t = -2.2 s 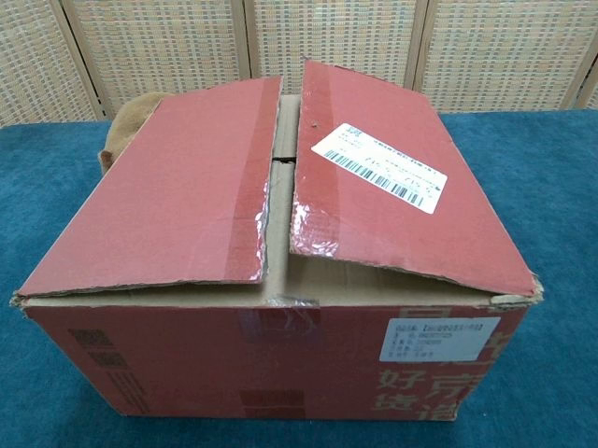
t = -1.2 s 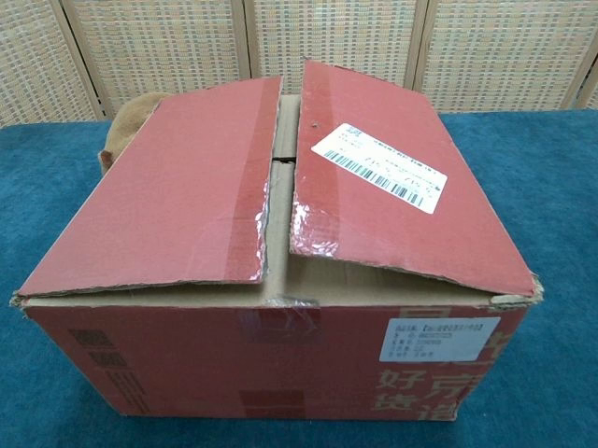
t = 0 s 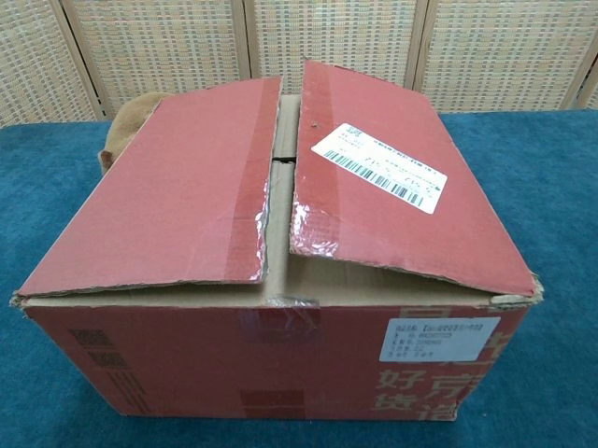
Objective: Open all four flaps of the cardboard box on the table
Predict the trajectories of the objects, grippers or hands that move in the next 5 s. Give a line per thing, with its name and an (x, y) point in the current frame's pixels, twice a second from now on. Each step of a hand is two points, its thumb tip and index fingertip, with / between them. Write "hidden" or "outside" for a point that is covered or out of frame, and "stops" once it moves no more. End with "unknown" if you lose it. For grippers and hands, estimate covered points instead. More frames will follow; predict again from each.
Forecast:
red box flap with shipping label: (392, 175) (392, 175) (392, 175) (392, 175) (392, 175) (392, 175) (392, 175) (408, 168) (436, 146) (471, 133) (511, 120)
right robot hand: outside outside (437, 2)/(323, 13) (366, 19)/(271, 72) (336, 57)/(254, 105) (334, 78)/(259, 122) (341, 86)/(281, 141) (357, 63)/(305, 129) (407, 0)/(344, 68) (460, 0)/(390, 28) (520, 0)/(446, 4)

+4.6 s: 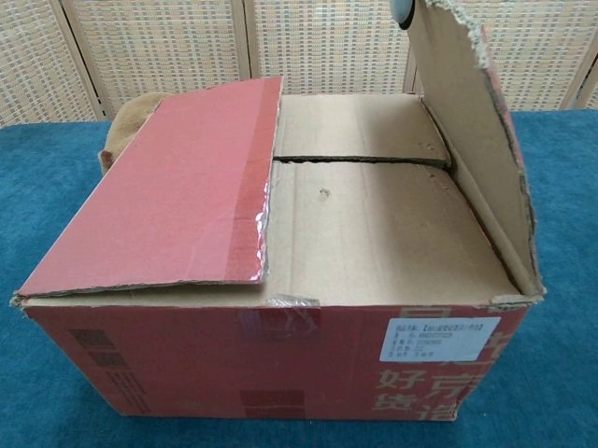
red box flap with shipping label: (478, 133) (519, 117) (530, 123) (521, 197) (516, 241) stops
plain red box flap: (179, 189) (179, 189) (179, 189) (179, 189) (179, 189) (179, 189) (179, 189) (179, 189) (179, 189) (178, 188) (170, 177)
left robot hand: outside outside outside outside outside outside (65, 3)/(174, 36) (210, 18)/(292, 89) (257, 65)/(318, 134) (247, 83)/(298, 150) (232, 46)/(287, 117)
right robot hand: (472, 0)/(400, 21) (533, 0)/(458, 0) outside outside outside outside outside outside outside outside outside

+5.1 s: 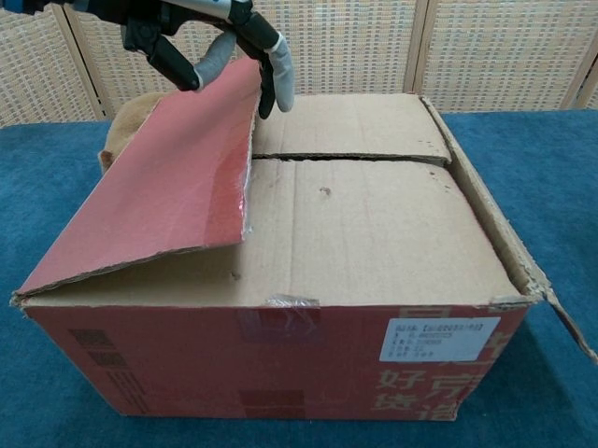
plain red box flap: (168, 175) (140, 159) (88, 129) (65, 124) (63, 171) (65, 213) (69, 218) stops
left robot hand: (229, 36)/(286, 108) (187, 0)/(258, 49) (117, 0)/(189, 10) outside outside outside (32, 79)/(98, 0) (99, 133)/(170, 29) (124, 159)/(189, 56) (148, 173)/(210, 72) (153, 165)/(209, 61)

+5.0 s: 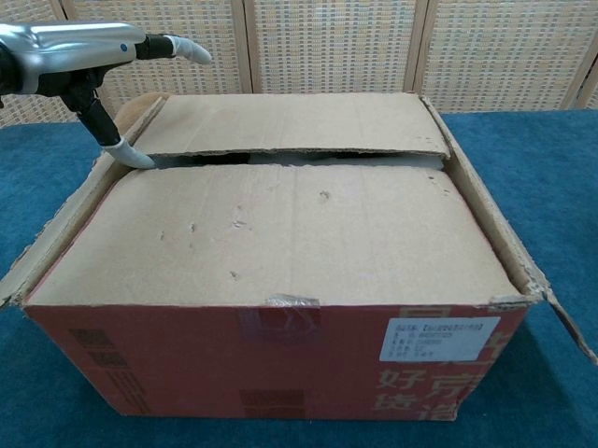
plain brown box flap: (291, 123) (291, 76) (290, 39) (292, 34) (293, 36) (294, 69) (293, 94) stops
left robot hand: (153, 165)/(209, 61) (142, 84)/(194, 10) (160, 3)/(210, 0) (144, 1)/(195, 0) (152, 0)/(201, 0) (172, 6)/(220, 0) (191, 7)/(229, 3) (184, 1)/(204, 15) (175, 45)/(189, 82) (177, 107)/(185, 141) (179, 143)/(187, 171)

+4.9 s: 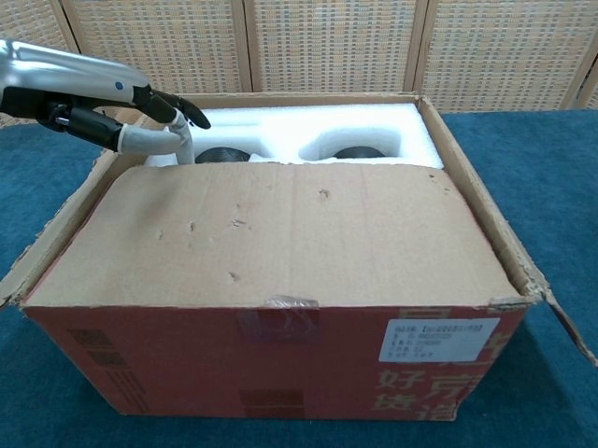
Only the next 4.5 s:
scuffed brown box flap: (280, 235) (280, 231) (280, 222) (278, 198) (275, 168) (278, 153) (280, 226) (278, 314) (275, 383) (275, 385)
left robot hand: (179, 143)/(188, 171) (177, 146)/(186, 170) (179, 104)/(192, 144) (169, 40)/(195, 96) (149, 4)/(189, 42) (77, 0)/(127, 23) (11, 82)/(69, 165) (4, 70)/(85, 159) (7, 37)/(110, 118) outside

